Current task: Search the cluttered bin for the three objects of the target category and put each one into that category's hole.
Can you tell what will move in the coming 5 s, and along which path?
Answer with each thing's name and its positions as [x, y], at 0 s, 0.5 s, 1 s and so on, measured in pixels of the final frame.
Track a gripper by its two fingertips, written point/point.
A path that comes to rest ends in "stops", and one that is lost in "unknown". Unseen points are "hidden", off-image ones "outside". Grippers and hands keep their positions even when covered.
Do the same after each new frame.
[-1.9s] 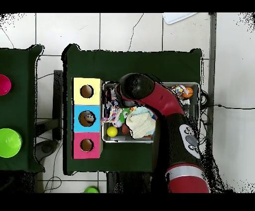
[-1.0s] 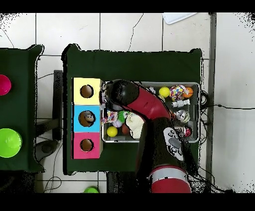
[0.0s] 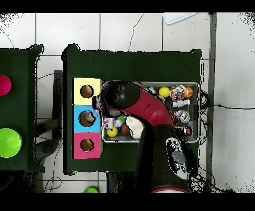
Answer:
clear plastic bottle: [100, 114] [98, 115] [97, 115] [97, 115] [97, 116] [97, 116] [96, 117] [96, 117] [96, 125] [93, 130] [88, 130]
polka-dot cloth: [108, 119] [107, 121] [107, 122] [107, 122] [107, 122] [107, 122] [107, 123] [107, 123] [108, 128] [107, 131] [104, 132]
gripper: [102, 104]/[103, 104] [99, 106]/[100, 106] [100, 106]/[100, 106] [99, 105]/[100, 105] [99, 105]/[100, 105] [99, 105]/[100, 105] [98, 107]/[98, 107] [97, 108]/[98, 108] [95, 118]/[96, 118] [93, 124]/[94, 124] [87, 125]/[88, 125]

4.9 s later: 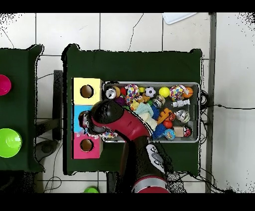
clear plastic bottle: [88, 131] [87, 127] [87, 123] [87, 123] [87, 123] [87, 124] [87, 124] [87, 123] [86, 122] [86, 120] [86, 119]
gripper: [88, 125]/[89, 125] [87, 120]/[88, 120] [89, 115]/[91, 116] [85, 116]/[93, 117] [85, 117]/[93, 117] [86, 120]/[94, 120] [88, 119]/[96, 119] [89, 118]/[97, 118] [92, 119]/[101, 117] [94, 117]/[102, 116] [94, 116]/[102, 115]

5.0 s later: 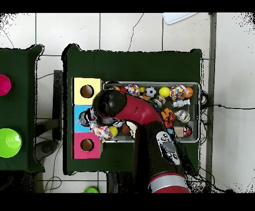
polka-dot cloth: [101, 131] [101, 130] [101, 130] [101, 131] [101, 132] [100, 134] [101, 136] [109, 133] [121, 127] [127, 122] [132, 117]
gripper: [94, 116]/[102, 115] [92, 116]/[101, 115] [92, 117]/[100, 116] [93, 120]/[101, 119] [97, 125]/[105, 123] [97, 131]/[105, 129] [101, 133]/[101, 133] [106, 132]/[106, 132] [128, 125]/[128, 125] [138, 117]/[138, 117] [140, 112]/[140, 112]

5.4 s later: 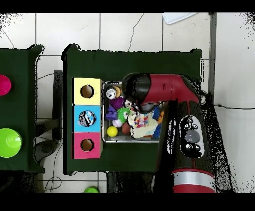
polka-dot cloth: [137, 114] [153, 108] [169, 105] [169, 103] [170, 103] [170, 104] [170, 104] [169, 103] [169, 103] [169, 101] [169, 100]
gripper: [149, 106]/[149, 106] [167, 102]/[167, 102] [177, 102]/[181, 101] [176, 103]/[184, 101] [173, 102]/[181, 100] [168, 103]/[176, 101] [158, 104]/[166, 102] [150, 102]/[158, 101] [139, 90]/[147, 90] [134, 76]/[142, 75] [134, 72]/[142, 71]

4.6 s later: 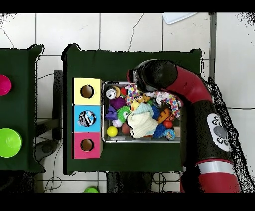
polka-dot cloth: [169, 101] [169, 100] [168, 99] [167, 98] [165, 97] [164, 98] [164, 99] [164, 99] [165, 99] [164, 100] [161, 101]
gripper: [133, 75]/[142, 74] [134, 71]/[142, 70] [134, 69]/[142, 68] [132, 66]/[140, 65] [131, 67]/[139, 66] [128, 72]/[136, 71] [129, 78]/[136, 76] [132, 79]/[139, 78] [135, 81]/[142, 80] [131, 84]/[139, 83] [127, 88]/[134, 88]

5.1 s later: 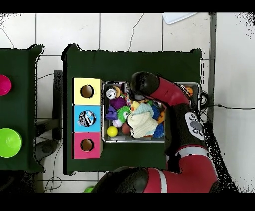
polka-dot cloth: [161, 102] hidden [171, 100] [174, 100] [177, 100] [181, 98] [186, 98] [197, 100] [203, 103] [195, 107] [188, 113]
polka-dot fabric bundle: [132, 93] hidden hidden hidden hidden hidden hidden hidden hidden [177, 103] [164, 103]
multicoloured plush caterpillar: [136, 107] [136, 107] [136, 107] [138, 105] [139, 103] [140, 102] [142, 100] [140, 94] stops
gripper: [126, 89]/[133, 88] [124, 91]/[131, 90] [126, 90]/[133, 89] [131, 90]/[138, 87] [138, 89]/[144, 86] [145, 89]/[151, 86] [152, 89]/[158, 85] [164, 92]/[170, 88] [171, 93]/[177, 89] [165, 93]/[172, 91] [156, 94]/[163, 95]

